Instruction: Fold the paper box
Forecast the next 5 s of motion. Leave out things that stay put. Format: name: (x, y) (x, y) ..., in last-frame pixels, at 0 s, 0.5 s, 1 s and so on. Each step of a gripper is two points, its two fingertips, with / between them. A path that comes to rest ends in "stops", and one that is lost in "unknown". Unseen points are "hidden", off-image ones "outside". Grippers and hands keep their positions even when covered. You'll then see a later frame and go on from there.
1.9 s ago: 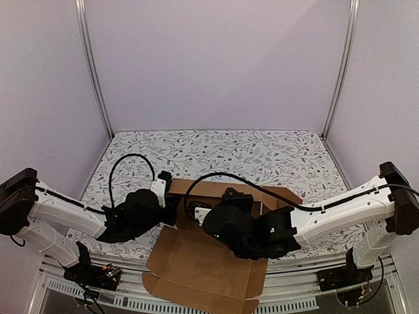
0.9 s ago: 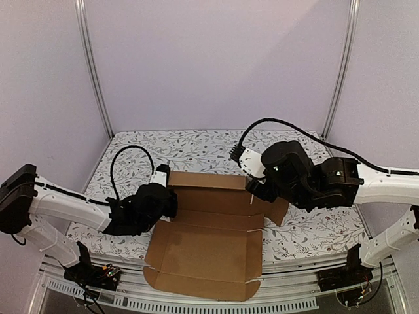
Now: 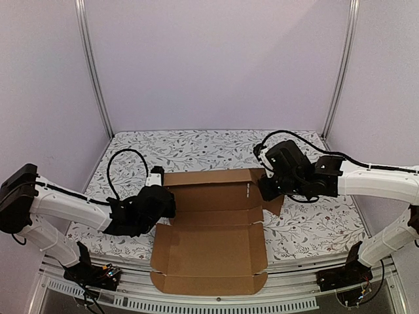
brown cardboard box: (213, 226) (215, 227) (217, 227) (215, 217) (211, 204) (208, 192) (207, 190) (207, 192) (207, 198) (206, 199) (200, 204)
robot's left gripper: (168, 194)/(169, 194) (169, 196)/(170, 196) (171, 199)/(172, 199) (164, 194)/(165, 194) (163, 192)/(164, 192) (167, 186)/(168, 185) (168, 184)/(169, 183) (167, 182)/(168, 182) (167, 181)/(167, 180) (161, 177)/(161, 177) (151, 173)/(152, 173)
robot's right gripper: (261, 182)/(261, 182) (246, 178)/(246, 178) (240, 171)/(240, 171) (245, 170)/(245, 170) (264, 174)/(264, 174) (258, 169)/(258, 169) (251, 157)/(251, 157) (243, 168)/(243, 167) (249, 178)/(249, 177) (263, 181)/(268, 175) (281, 190)/(289, 176)

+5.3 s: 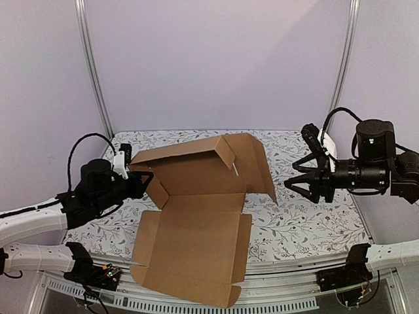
brown cardboard box: (198, 210) (193, 215) (189, 217) (185, 218) (181, 218) (182, 216) (187, 212) (189, 210) (193, 215) (195, 218) (198, 219)
robot's left gripper: (151, 174)/(152, 174) (153, 174)/(153, 174) (153, 173)/(154, 173) (152, 172)/(152, 172) (148, 174)/(149, 174) (145, 174)/(146, 174) (144, 174)/(144, 174) (142, 175)/(143, 175) (146, 179)/(147, 179) (151, 179)/(152, 179) (154, 180)/(155, 180)
robot's right gripper: (284, 184)/(292, 167) (265, 194)/(270, 178) (248, 197)/(252, 183) (233, 197)/(237, 184) (221, 206)/(228, 192) (215, 190)/(228, 178) (212, 180)/(227, 172) (219, 180)/(233, 174) (223, 186)/(238, 180) (226, 188)/(244, 180) (228, 186)/(244, 179)

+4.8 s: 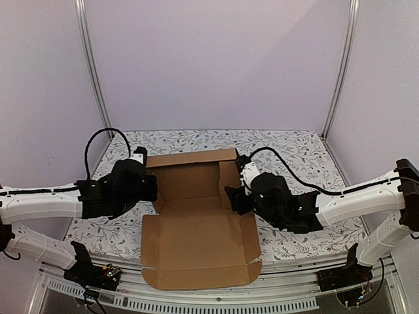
brown cardboard box: (196, 220) (200, 218) (200, 221) (201, 225) (199, 228) (198, 232) (197, 235) (199, 236) (200, 235) (201, 232) (201, 231)
robot's left gripper: (154, 180)/(155, 180) (154, 179)/(155, 179) (157, 181)/(158, 181) (158, 182)/(158, 182) (157, 184)/(158, 184) (156, 186)/(157, 186) (157, 190)/(157, 190) stops
robot's right gripper: (226, 187)/(245, 179) (235, 180)/(240, 178) (231, 184)/(246, 178) (229, 192)/(247, 185) (228, 199)/(247, 191) (223, 204)/(244, 196) (222, 210)/(242, 201) (227, 212)/(242, 204) (228, 209)/(241, 202) (218, 205)/(243, 195) (220, 201)/(246, 191)

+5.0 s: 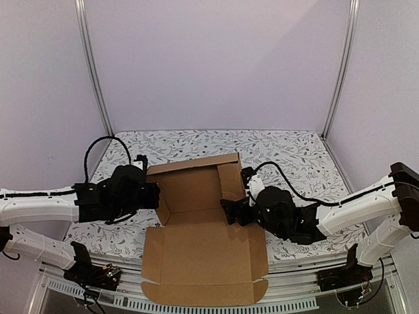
brown cardboard box: (201, 231) (201, 229) (200, 229) (200, 230) (203, 230) (204, 229) (203, 228) (202, 226) (202, 225) (203, 222) (203, 221)
robot's right gripper: (220, 202)/(246, 192) (216, 197)/(241, 181) (216, 199)/(240, 182) (226, 205)/(246, 185) (230, 207)/(250, 186) (260, 193)/(281, 175) (249, 204)/(265, 189) (240, 204)/(256, 191) (232, 196)/(248, 186) (235, 188)/(245, 184) (232, 188)/(248, 182)

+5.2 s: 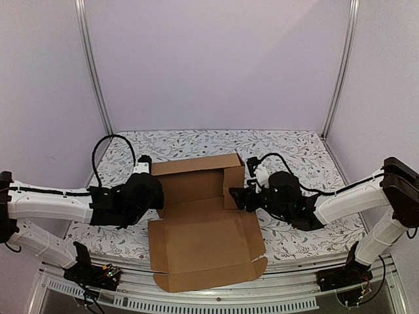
brown cardboard box: (203, 222) (205, 222) (207, 222) (207, 222) (206, 224) (206, 225) (207, 224) (207, 223) (206, 223) (209, 223) (210, 226)
robot's left gripper: (156, 186)/(157, 186) (159, 186)/(160, 186) (160, 187)/(161, 187) (161, 187)/(162, 187) (160, 187)/(161, 187) (160, 187)/(161, 187) (159, 189)/(160, 189) (159, 189)/(160, 189) (159, 189)/(160, 189) (160, 192)/(161, 192) (161, 193)/(162, 193)
robot's right gripper: (231, 189)/(248, 181) (235, 183)/(240, 181) (239, 182)/(241, 181) (227, 183)/(241, 178) (225, 187)/(240, 181) (224, 196)/(241, 189) (226, 205)/(245, 196) (228, 209)/(245, 197) (226, 202)/(240, 192) (233, 194)/(241, 190) (233, 186)/(246, 179)

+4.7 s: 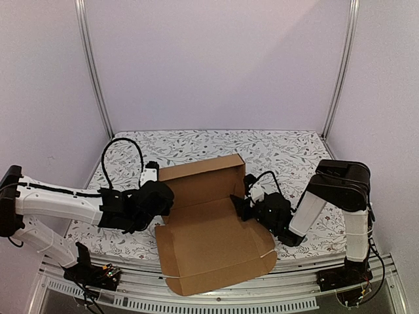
brown cardboard box: (210, 223) (210, 228) (212, 229) (213, 232) stops
robot's left gripper: (161, 193)/(162, 193) (161, 194)/(162, 194) (162, 194)/(163, 194) (159, 197)/(173, 198) (151, 195)/(172, 197) (160, 200)/(181, 206) (167, 165)/(179, 170) (188, 170)/(188, 170) (197, 179)/(197, 179) stops
robot's right gripper: (232, 194)/(244, 188) (235, 180)/(247, 174) (236, 182)/(244, 178) (242, 184)/(242, 184) (239, 181)/(240, 181) (237, 178)/(238, 178) (229, 177)/(229, 177) (221, 179)/(221, 179) (219, 182)/(222, 180) (221, 194)/(228, 188) (226, 188)/(226, 187)

